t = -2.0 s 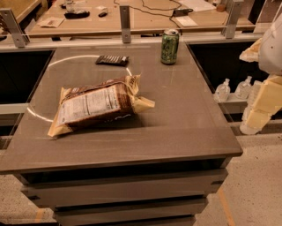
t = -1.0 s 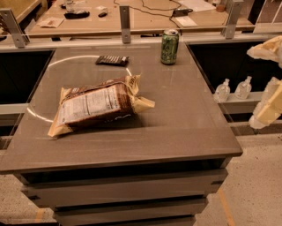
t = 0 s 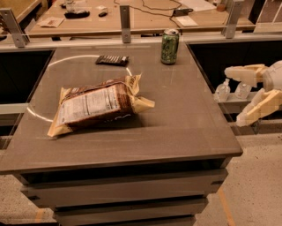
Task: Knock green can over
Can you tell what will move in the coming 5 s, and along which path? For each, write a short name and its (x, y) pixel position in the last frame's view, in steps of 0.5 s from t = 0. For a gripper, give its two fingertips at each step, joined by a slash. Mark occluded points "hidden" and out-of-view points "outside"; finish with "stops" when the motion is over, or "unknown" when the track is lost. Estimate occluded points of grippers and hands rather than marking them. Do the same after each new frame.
robot gripper: (226, 72)/(239, 122) (221, 73)/(236, 120) (215, 67)/(226, 108) (208, 56)/(212, 91) (205, 49)/(204, 80) (204, 43)/(200, 72) (203, 38)/(195, 64) (193, 40)/(187, 64) (184, 41)/(178, 64) (182, 41)/(176, 60) (181, 40)/(174, 56)

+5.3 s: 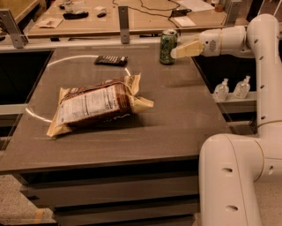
robot gripper: (180, 40)/(173, 54) (178, 37)/(169, 54) (171, 37)/(163, 57) (183, 39)/(180, 57) (196, 40)/(196, 57) (211, 36)/(211, 61) (224, 29)/(218, 66) (227, 27)/(221, 65) (226, 38)/(226, 61) (223, 55)/(232, 55) (223, 70)/(240, 47)

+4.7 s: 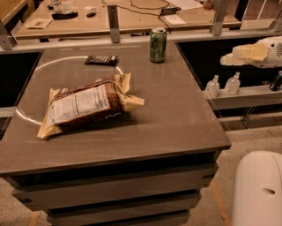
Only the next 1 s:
robot gripper: (222, 61)/(234, 53) (228, 69)/(245, 47) (243, 68)/(259, 45)

